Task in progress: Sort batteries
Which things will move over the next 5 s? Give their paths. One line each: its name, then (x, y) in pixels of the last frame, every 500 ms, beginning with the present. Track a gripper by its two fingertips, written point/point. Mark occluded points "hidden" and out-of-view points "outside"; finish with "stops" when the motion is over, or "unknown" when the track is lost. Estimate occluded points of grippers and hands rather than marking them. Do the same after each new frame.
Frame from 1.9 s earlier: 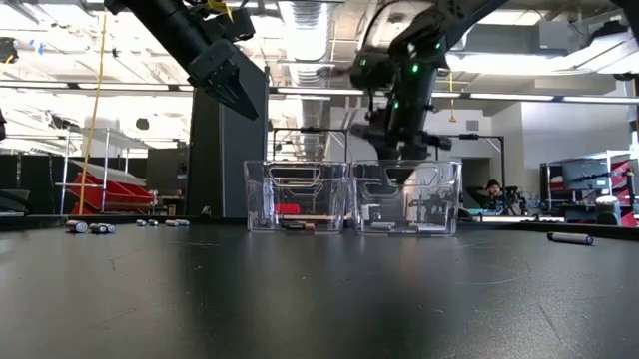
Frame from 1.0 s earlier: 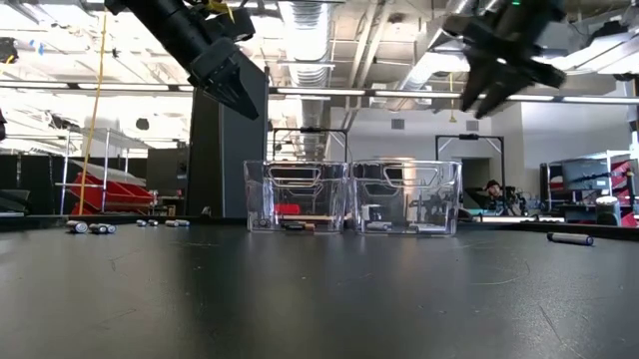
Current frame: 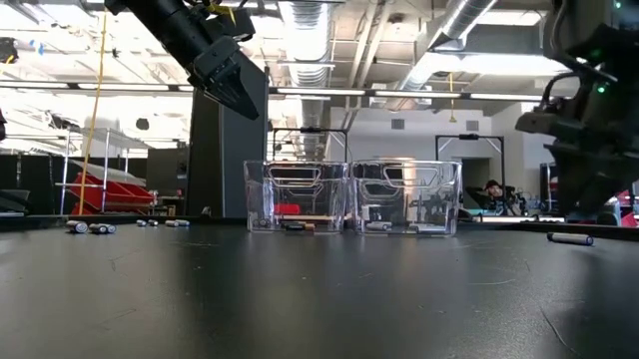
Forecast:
silver battery: (570, 238) (570, 238) (570, 238) (570, 238) (566, 238) (557, 236) (543, 226) (498, 165) (440, 121) (405, 153) (377, 182)
right gripper: (561, 215)/(582, 218) (562, 217)/(583, 220) (573, 234)/(594, 236) (577, 247)/(593, 245) (574, 246)/(586, 244) (565, 244)/(577, 242) (554, 232)/(564, 231) (507, 169)/(515, 168) (443, 123)/(449, 123) (406, 155)/(412, 155) (377, 184)/(382, 184)

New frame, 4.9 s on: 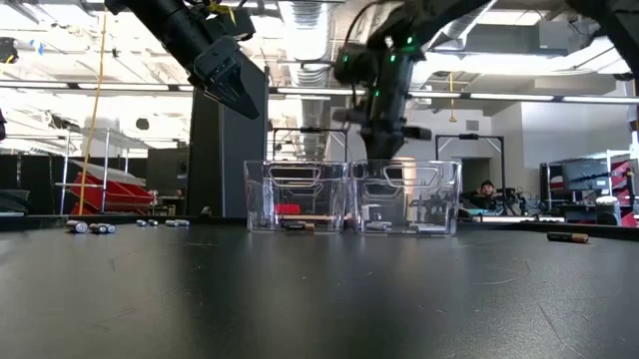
silver battery: (376, 178) (379, 194) (380, 203) (380, 203) (378, 220) (377, 225) stops
right gripper: (376, 181)/(381, 181) (378, 196)/(384, 196) (379, 205)/(385, 205) (379, 205)/(385, 205) (376, 205)/(384, 205) (371, 200)/(387, 200) (419, 184)/(437, 185) (481, 165)/(499, 167) (529, 175)/(546, 175) (557, 227)/(572, 222) (569, 248)/(579, 242)

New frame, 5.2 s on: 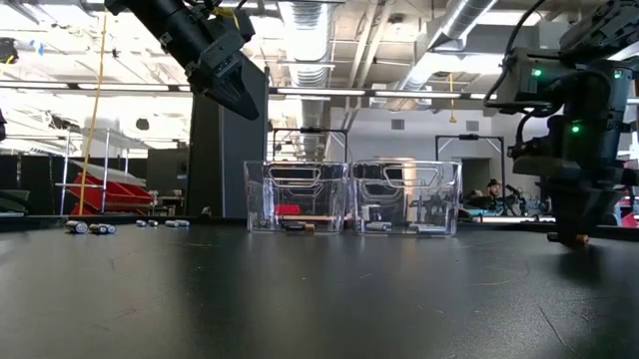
black and copper battery: (568, 237) (558, 235) (548, 198) (491, 113) (381, 83) (316, 133) (302, 202) (302, 206) (303, 224) stops
left gripper: (254, 120)/(258, 116) (254, 120)/(258, 116) (254, 120)/(258, 116) (254, 120)/(258, 116) (254, 120)/(258, 116) (246, 110)/(250, 105) (231, 91)/(236, 85) (228, 91)/(233, 85) stops
right gripper: (570, 247)/(577, 243) (561, 244)/(568, 241) (550, 205)/(556, 202) (491, 116)/(496, 115) (380, 84)/(385, 84) (314, 136)/(319, 136) (301, 205)/(306, 205) (301, 209)/(306, 209) (302, 207)/(314, 209) (336, 107)/(345, 110) (416, 42)/(427, 47)

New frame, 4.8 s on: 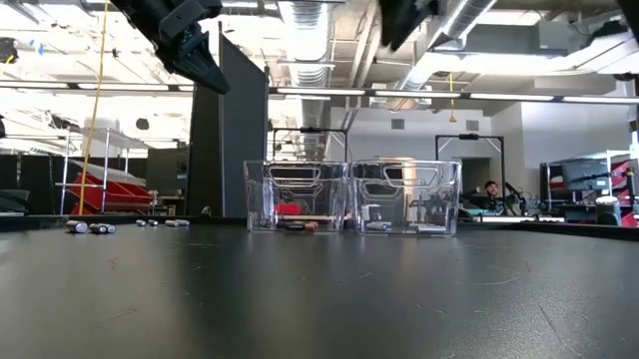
right gripper: (383, 47)/(393, 52) (482, 32)/(494, 38) outside outside outside outside outside outside outside outside outside

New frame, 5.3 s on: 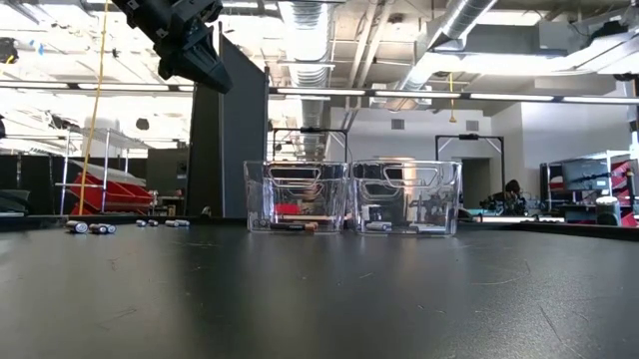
black and copper battery: hidden hidden hidden hidden (440, 112) (391, 142) (343, 172) (303, 202) (301, 226) stops
left gripper: (226, 94)/(232, 88) (225, 95)/(231, 89) (219, 100)/(225, 94) (213, 105)/(219, 100) (208, 111)/(213, 106) (208, 113)/(213, 109) (208, 116)/(213, 111) stops
right gripper: outside outside outside outside (428, 117)/(436, 114) (383, 146)/(390, 145) (338, 176)/(344, 176) (301, 197)/(309, 199) (301, 176)/(315, 179) (339, 117)/(352, 120) (446, 77)/(461, 85)

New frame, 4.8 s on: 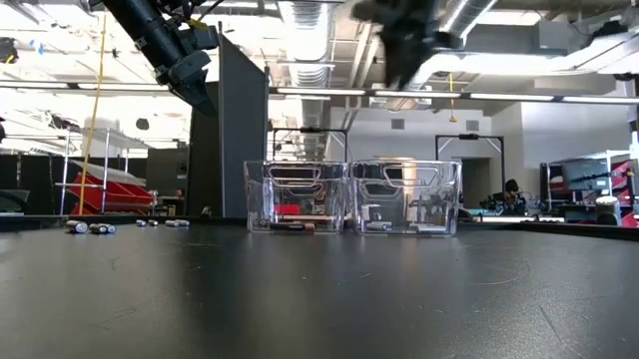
black and copper battery: hidden hidden hidden hidden hidden hidden hidden hidden (619, 186) (494, 142) (357, 90)
right gripper: (387, 87)/(400, 90) (533, 63)/(552, 77) outside outside outside outside outside outside (631, 198)/(637, 192) (498, 151)/(507, 148) (353, 91)/(362, 92)

